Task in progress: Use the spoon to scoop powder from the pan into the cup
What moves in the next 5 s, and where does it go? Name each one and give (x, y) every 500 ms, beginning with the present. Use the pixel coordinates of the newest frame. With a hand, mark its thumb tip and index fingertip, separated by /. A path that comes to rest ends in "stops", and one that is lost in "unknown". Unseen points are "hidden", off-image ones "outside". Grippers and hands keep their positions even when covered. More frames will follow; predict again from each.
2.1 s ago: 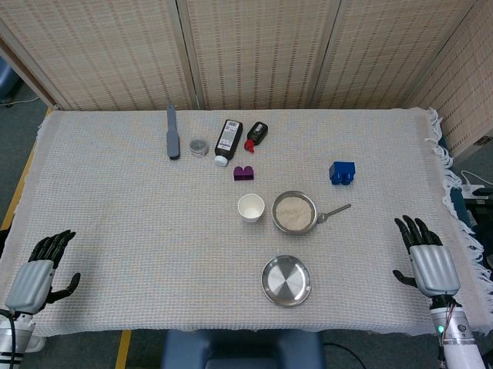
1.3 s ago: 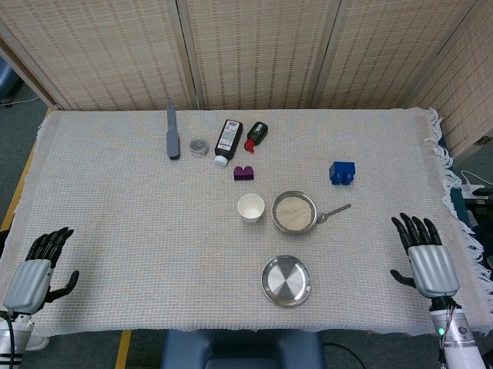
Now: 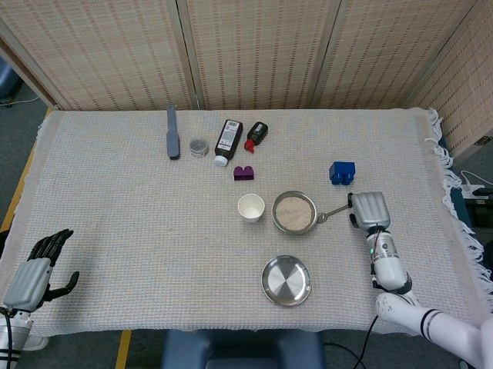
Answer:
small metal spoon: (333, 213) (333, 213) (333, 213) (333, 213) (333, 213) (333, 214) (334, 215) (334, 217) (337, 216) (345, 208) (337, 202)
right robot hand: (351, 215)/(350, 207) (354, 212)/(354, 205) (349, 212)/(348, 205) (346, 212)/(346, 205) (344, 212)/(343, 206) (343, 214)/(343, 207) (344, 215)/(344, 209) (345, 218)/(345, 212) (351, 217)/(350, 212) (360, 211)/(360, 204) (354, 204)/(353, 198)

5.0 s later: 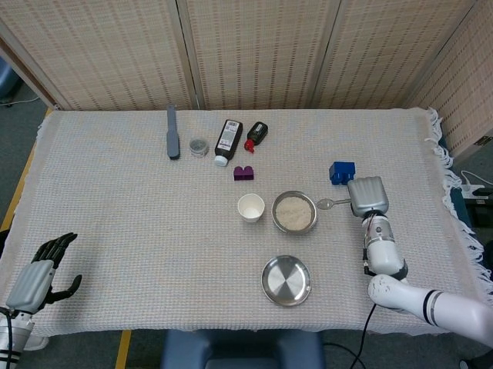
small metal spoon: (337, 202) (324, 208) (326, 204) (327, 205) (326, 206) (325, 207) (318, 209) (307, 210) (301, 213) (303, 211) (308, 212)
right robot hand: (354, 204)/(353, 198) (337, 208)/(336, 201) (336, 204)/(334, 198) (337, 204)/(336, 198) (334, 205)/(333, 199) (331, 207)/(330, 200) (324, 210)/(323, 203) (315, 212)/(313, 204) (310, 216)/(308, 209) (313, 213)/(312, 207) (321, 213)/(319, 207)

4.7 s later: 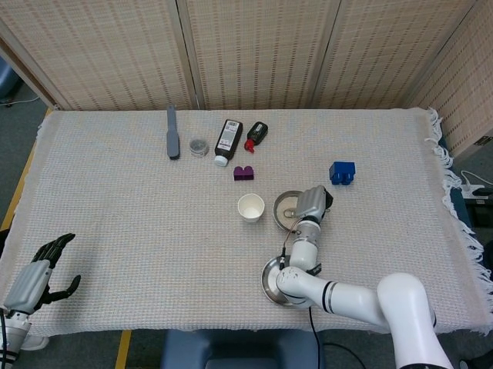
small metal spoon: (307, 212) (308, 211) (301, 206) (287, 200) (272, 195) (274, 190) (269, 191) (272, 194) (276, 196) (277, 198) (279, 204)
right robot hand: (317, 214)/(316, 208) (321, 212)/(319, 206) (314, 208)/(313, 202) (300, 202)/(299, 196) (285, 198)/(283, 191) (286, 192)/(284, 186) (280, 193)/(279, 185) (282, 195)/(279, 188) (288, 196)/(282, 190) (289, 197)/(283, 192) (287, 204)/(281, 198)

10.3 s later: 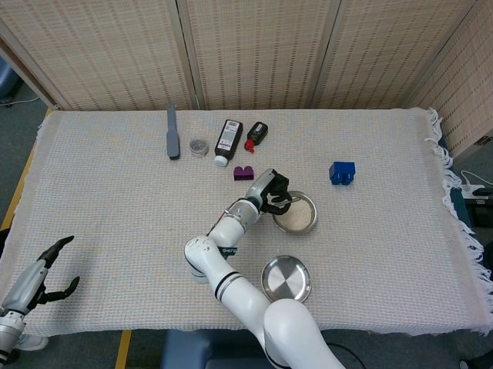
small metal spoon: (278, 204) (277, 204) (274, 201) (275, 202) (278, 203) (270, 199) (258, 199) (247, 200) (253, 203) (272, 221) (287, 248)
right robot hand: (289, 204)/(279, 199) (288, 203)/(277, 198) (286, 201)/(275, 197) (287, 201)/(277, 198) (290, 203)/(279, 198) (283, 200)/(273, 194) (273, 201)/(265, 194) (260, 202)/(256, 195) (267, 203)/(264, 197) (285, 219)/(282, 214) (299, 245)/(295, 240)

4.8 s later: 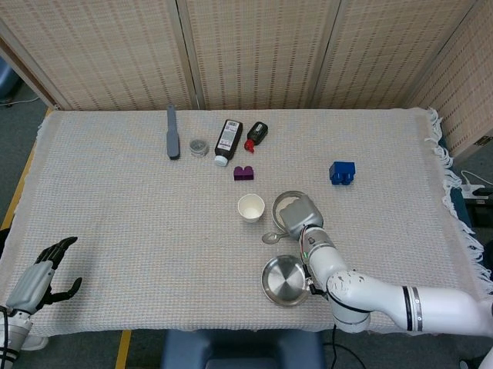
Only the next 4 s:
small metal spoon: (283, 234) (294, 268) (306, 270) (304, 271) (297, 274) (300, 278) stops
left robot hand: (81, 278)/(77, 238) (80, 279)/(76, 238) (81, 280)/(78, 239) (82, 280)/(78, 239) (81, 280)/(78, 240) (81, 281)/(78, 240) (80, 280)/(77, 239) (77, 275)/(72, 234) (73, 270)/(66, 228)
right robot hand: (295, 232)/(291, 228) (305, 264)/(301, 260) (316, 264)/(312, 260) (314, 264)/(310, 260) (307, 268)/(304, 263) (310, 266)/(306, 261) (313, 254)/(302, 237) (338, 252)/(325, 216) (374, 261)/(365, 210)

